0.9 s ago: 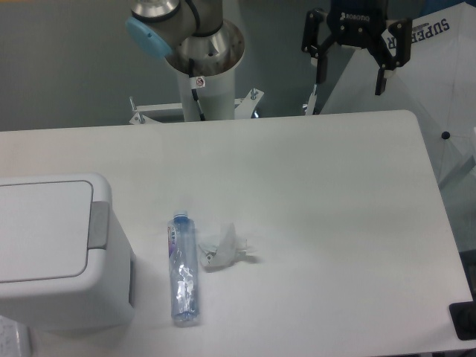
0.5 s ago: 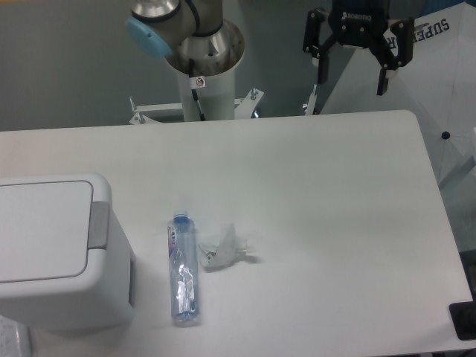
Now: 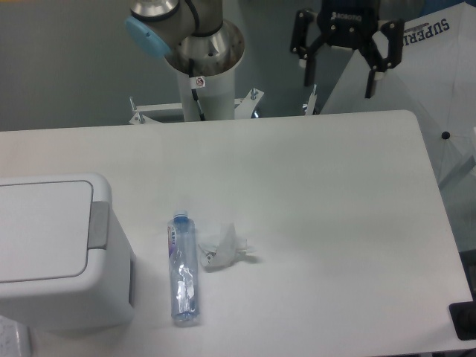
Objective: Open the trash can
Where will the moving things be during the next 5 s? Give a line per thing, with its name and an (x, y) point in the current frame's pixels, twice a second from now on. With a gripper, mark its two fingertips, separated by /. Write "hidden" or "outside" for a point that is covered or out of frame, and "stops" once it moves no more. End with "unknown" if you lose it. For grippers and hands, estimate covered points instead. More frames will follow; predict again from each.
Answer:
gripper: (370, 95)/(314, 85) (320, 114)/(262, 102) (248, 149)/(188, 133) (208, 191)/(144, 179) (188, 205)/(126, 196) (176, 215)/(115, 205) (168, 221)/(108, 212) (166, 224)/(107, 215) (165, 227)/(107, 218) (164, 229)/(105, 220) (163, 230)/(105, 221)

